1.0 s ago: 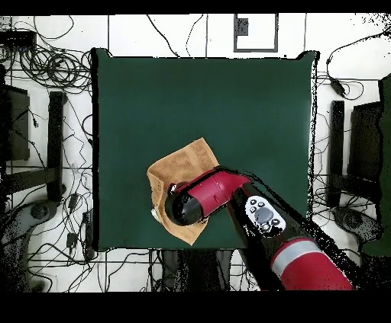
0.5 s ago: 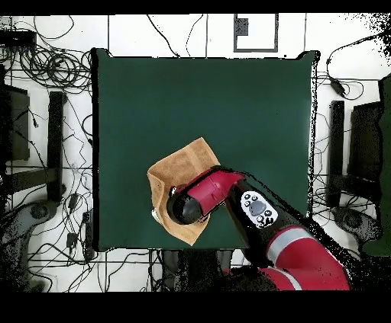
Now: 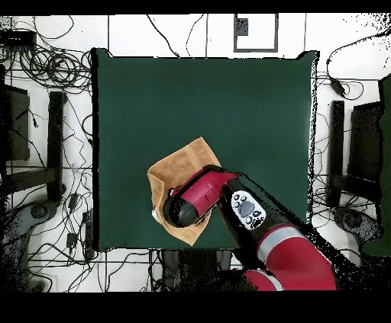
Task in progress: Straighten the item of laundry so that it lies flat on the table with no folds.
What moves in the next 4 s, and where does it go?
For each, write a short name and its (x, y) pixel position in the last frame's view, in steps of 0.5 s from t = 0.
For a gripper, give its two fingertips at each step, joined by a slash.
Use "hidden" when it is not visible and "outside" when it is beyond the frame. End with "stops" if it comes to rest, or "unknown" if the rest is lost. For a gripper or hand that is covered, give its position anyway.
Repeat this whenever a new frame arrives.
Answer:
orange towel: (186, 189) (187, 188) (187, 188) (189, 187) (190, 187) (191, 181) (192, 173) (192, 166) (192, 166)
gripper: (181, 188)/(192, 188) (181, 187)/(192, 187) (181, 185)/(192, 187) (181, 185)/(192, 186) (182, 184)/(193, 185) (184, 175)/(195, 175) (186, 157)/(198, 156) (191, 151)/(202, 151) (201, 144)/(213, 145)

